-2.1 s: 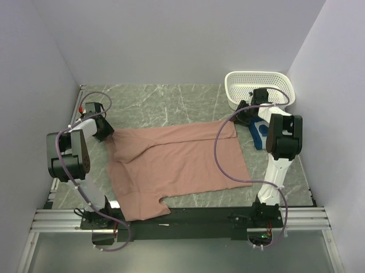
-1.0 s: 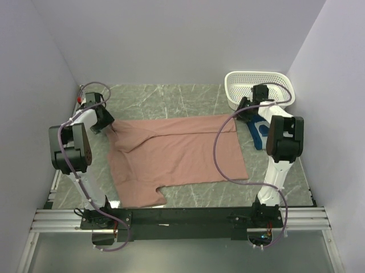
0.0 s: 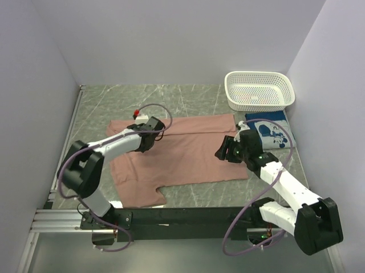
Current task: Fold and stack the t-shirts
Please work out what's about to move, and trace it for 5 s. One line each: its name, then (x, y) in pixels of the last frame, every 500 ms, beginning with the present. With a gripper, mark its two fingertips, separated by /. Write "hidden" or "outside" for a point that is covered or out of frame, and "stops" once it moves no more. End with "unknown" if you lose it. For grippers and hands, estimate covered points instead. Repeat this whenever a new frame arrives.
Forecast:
robot's left gripper: (132, 147)/(138, 147) (132, 144)/(141, 144) (130, 140)/(140, 141) (121, 128)/(131, 130) (121, 121)/(134, 122) (127, 130)/(134, 128) (130, 131)/(135, 129) (132, 131)/(136, 129) (134, 130)/(135, 129) (136, 130)/(136, 130) (152, 147)/(152, 147)
robot's right gripper: (215, 154)/(224, 155) (213, 154)/(222, 155) (211, 155)/(219, 156) (211, 156)/(219, 156) (211, 156)/(219, 157) (211, 158)/(219, 159) (212, 159)/(219, 159) stops

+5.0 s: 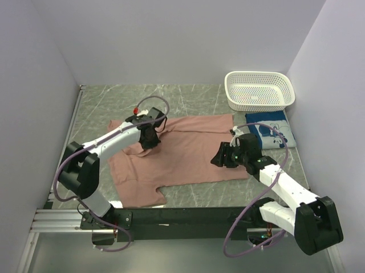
robot's left gripper: (152, 147)/(152, 147) (144, 151)/(158, 145) (124, 150)/(135, 141) (115, 168)/(122, 158) (105, 180)/(111, 168) (108, 166)/(119, 152) (116, 164)/(126, 154) (120, 164)/(129, 155) (120, 162)/(130, 153) (120, 159)/(131, 150) (129, 147)/(140, 139)
robot's right gripper: (211, 161)/(218, 161) (201, 164)/(207, 164) (171, 146)/(175, 146) (167, 152)/(171, 153) (170, 153)/(174, 154) (163, 152)/(167, 154) (154, 155)/(158, 156) (150, 157)/(153, 158) (150, 156)/(150, 156) (149, 152)/(149, 152) (149, 151)/(149, 151)

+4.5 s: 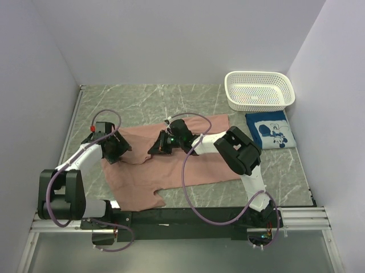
robot's left gripper: (120, 159)/(131, 150) (129, 147)/(140, 139) (124, 147)/(135, 139) (120, 160)/(128, 152) (122, 156)/(131, 149) (126, 151)/(135, 144) (127, 148)/(138, 140) (126, 150)/(135, 144) (126, 147)/(133, 143) (122, 141)/(131, 135) (114, 152)/(119, 149)

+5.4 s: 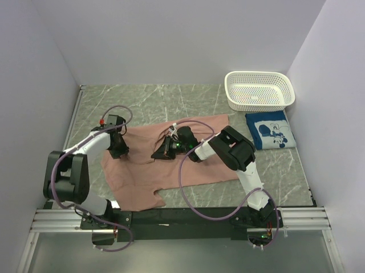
robot's left gripper: (121, 157)/(125, 155) (123, 153)/(128, 151) (126, 152)/(127, 152) (125, 152)/(126, 152) (123, 155)/(123, 155) (121, 169)/(121, 169) (121, 169)/(121, 169) (122, 172)/(122, 172) (109, 166)/(115, 157) (104, 137)/(109, 131) (105, 137)/(109, 133)
robot's right gripper: (152, 156)/(152, 156) (152, 156)/(152, 156) (151, 157)/(151, 157) (151, 157)/(151, 157) (151, 157)/(151, 157) (152, 158)/(152, 158) (155, 159)/(155, 159) (157, 158)/(157, 158) (165, 148)/(169, 149) (214, 123)/(218, 125) (222, 124)/(225, 127)

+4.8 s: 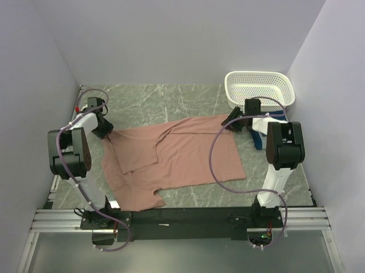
robot's left gripper: (105, 137)/(109, 132) (103, 134)/(104, 133) (102, 133)/(103, 132) (102, 133)/(104, 132) (102, 133)/(104, 132) (103, 133)/(104, 132) (102, 133)/(104, 132) (101, 133)/(104, 131) (97, 133)/(105, 126) (102, 132)/(107, 127) (104, 134)/(106, 132)
robot's right gripper: (221, 124)/(225, 127) (222, 124)/(225, 127) (226, 126)/(230, 128) (228, 129)/(231, 131) (228, 131)/(230, 133) (231, 134)/(231, 134) (234, 129)/(234, 129) (236, 129)/(238, 130) (203, 125)/(206, 126) (192, 129)/(196, 130) (194, 125)/(197, 127)

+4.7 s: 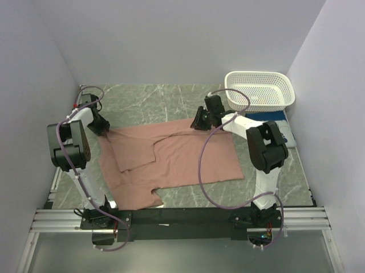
dusty pink t-shirt: (165, 158) (164, 158) (162, 158) (162, 158) (162, 158) (165, 152) (168, 143) stops
robot's left gripper: (103, 135)/(107, 131) (102, 133)/(104, 132) (95, 135)/(99, 130) (93, 127)/(104, 116) (126, 154)/(139, 147) (134, 147)/(146, 141) (134, 137)/(148, 131) (108, 163)/(120, 151) (108, 168)/(116, 160) (113, 167)/(113, 167) (112, 172)/(112, 172)
robot's right gripper: (191, 127)/(195, 128) (196, 125)/(199, 126) (202, 123)/(205, 125) (205, 120)/(210, 121) (203, 146)/(209, 147) (201, 137)/(208, 138) (205, 131)/(212, 133) (215, 149)/(223, 151) (221, 154)/(228, 156) (229, 154)/(236, 157) (237, 156)/(245, 161)

